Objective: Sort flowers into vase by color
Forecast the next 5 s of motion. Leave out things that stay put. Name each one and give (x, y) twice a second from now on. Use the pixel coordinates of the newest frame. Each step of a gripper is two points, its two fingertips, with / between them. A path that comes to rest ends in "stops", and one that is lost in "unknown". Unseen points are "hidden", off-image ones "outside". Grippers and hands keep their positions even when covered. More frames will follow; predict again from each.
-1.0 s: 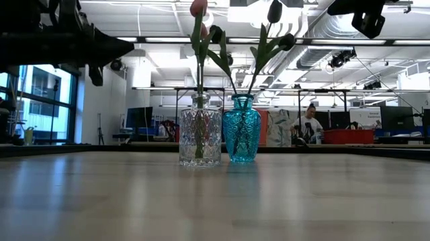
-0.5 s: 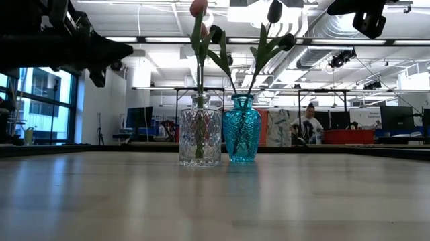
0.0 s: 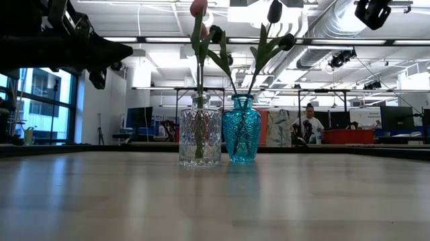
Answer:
robot's left gripper: (133, 50)/(133, 50) (133, 51)/(133, 51) (133, 51)/(133, 51) (133, 51)/(133, 51) (133, 51)/(133, 51) (127, 46)/(127, 46) (102, 8)/(102, 8) (101, 7)/(101, 7) (107, 23)/(107, 23) (103, 54)/(103, 54) (98, 51)/(98, 51)
robot's right gripper: outside outside (334, 30)/(334, 30) (350, 41)/(350, 41) (350, 64)/(350, 64) (351, 62)/(351, 62) (353, 48)/(353, 48) stops

